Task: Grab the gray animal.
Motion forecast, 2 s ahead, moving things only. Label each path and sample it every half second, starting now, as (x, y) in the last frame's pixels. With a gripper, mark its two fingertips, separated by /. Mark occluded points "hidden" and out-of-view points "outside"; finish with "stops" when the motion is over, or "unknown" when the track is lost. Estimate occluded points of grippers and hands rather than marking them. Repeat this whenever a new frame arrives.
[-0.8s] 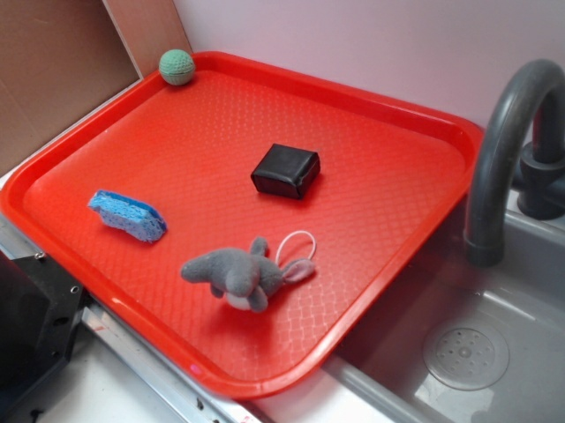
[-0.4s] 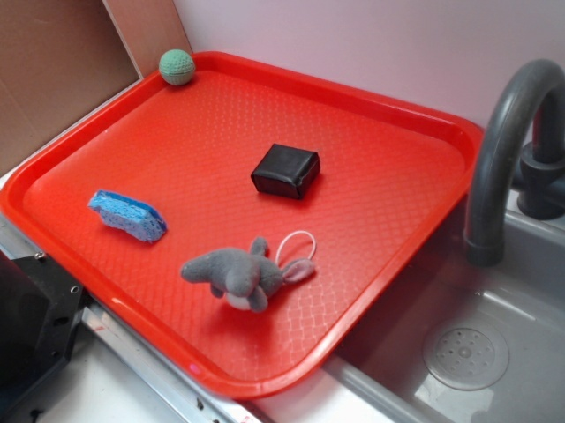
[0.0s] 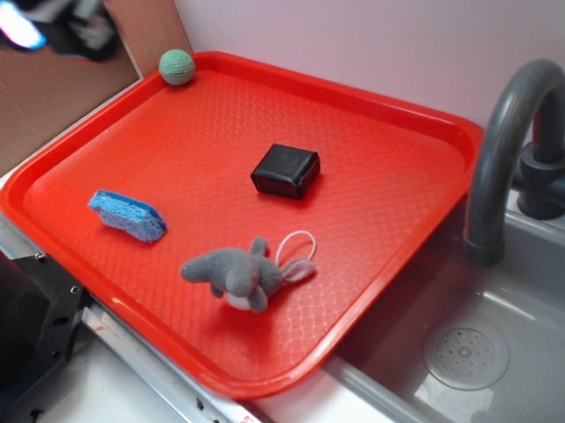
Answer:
gray plush animal: (245, 276) (245, 276) (245, 276) (231, 282) (221, 292)
robot's right gripper: (45, 51)/(98, 57) (163, 141)/(232, 149) (199, 240)/(269, 255) (212, 280)/(277, 301) (225, 302)/(272, 319)

